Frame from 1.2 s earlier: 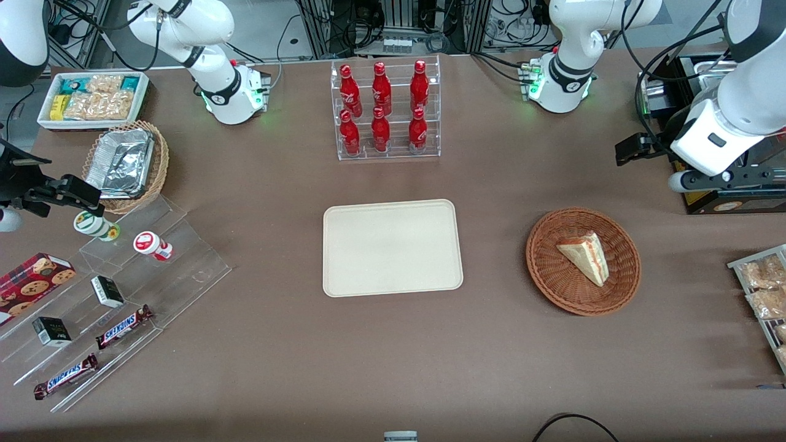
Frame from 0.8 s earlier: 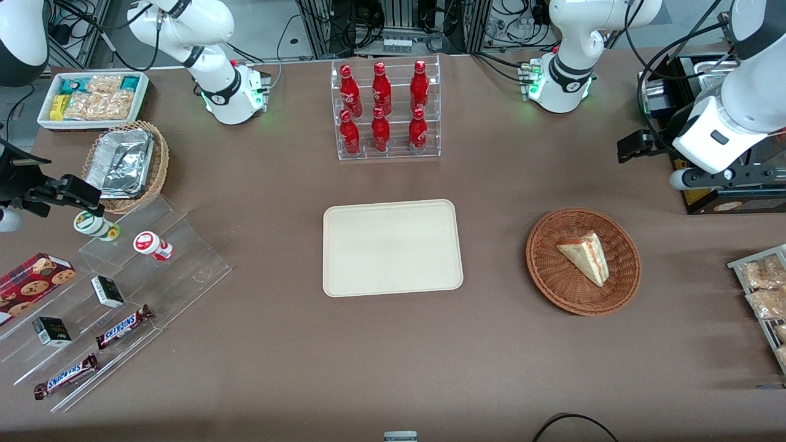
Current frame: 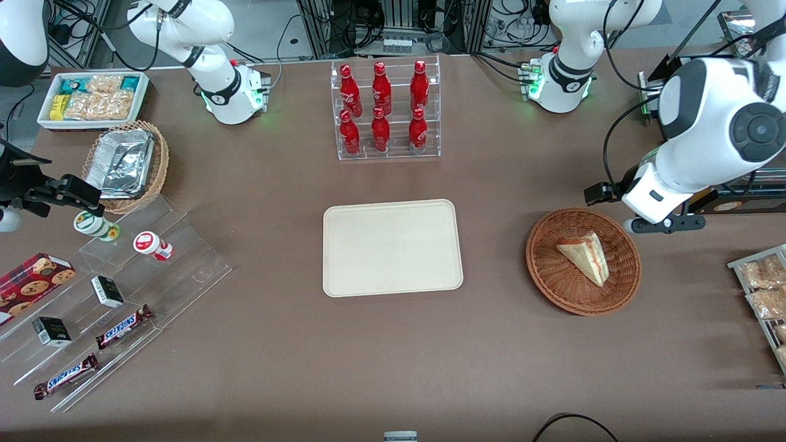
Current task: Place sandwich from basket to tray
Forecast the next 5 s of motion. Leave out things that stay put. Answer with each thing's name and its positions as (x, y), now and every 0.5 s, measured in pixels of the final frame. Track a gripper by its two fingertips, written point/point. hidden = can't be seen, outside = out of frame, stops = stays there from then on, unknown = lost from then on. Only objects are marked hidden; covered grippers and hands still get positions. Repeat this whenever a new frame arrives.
triangular sandwich: (586, 258) (586, 258) (586, 258) (586, 258) (586, 258) (586, 258) (586, 258) (588, 257) (562, 249) (508, 248) (451, 250)
gripper: (590, 202)/(630, 199) (578, 222)/(614, 219) (581, 234)/(615, 226) (585, 249)/(609, 227) (583, 253)/(604, 229) (579, 257)/(600, 233) (574, 259)/(593, 237) (581, 251)/(589, 242) (571, 238)/(576, 235) (504, 227)/(510, 226) (443, 234)/(448, 232)

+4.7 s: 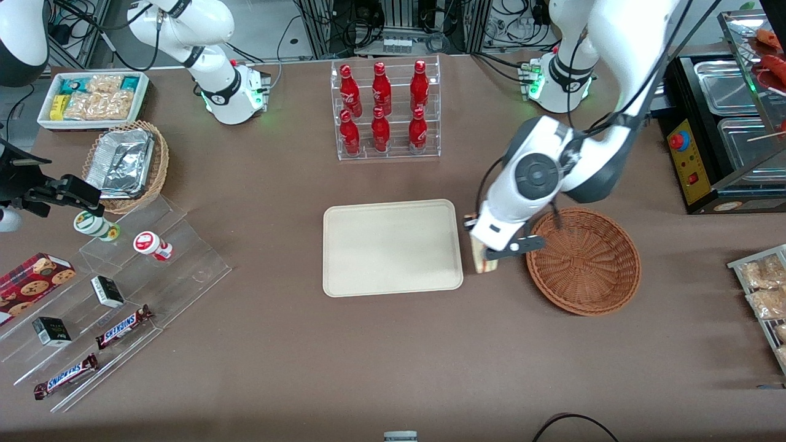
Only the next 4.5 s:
triangular sandwich: (484, 249) (431, 251) (413, 251) (406, 251) stops
gripper: (480, 229)/(486, 227) (423, 236)/(429, 234) (398, 237)/(403, 235) (396, 238)/(401, 237) (392, 239)/(404, 235) (379, 245)/(410, 232) (402, 250)/(436, 235) (463, 252)/(502, 242) (526, 238)/(567, 232) (579, 200)/(624, 199)

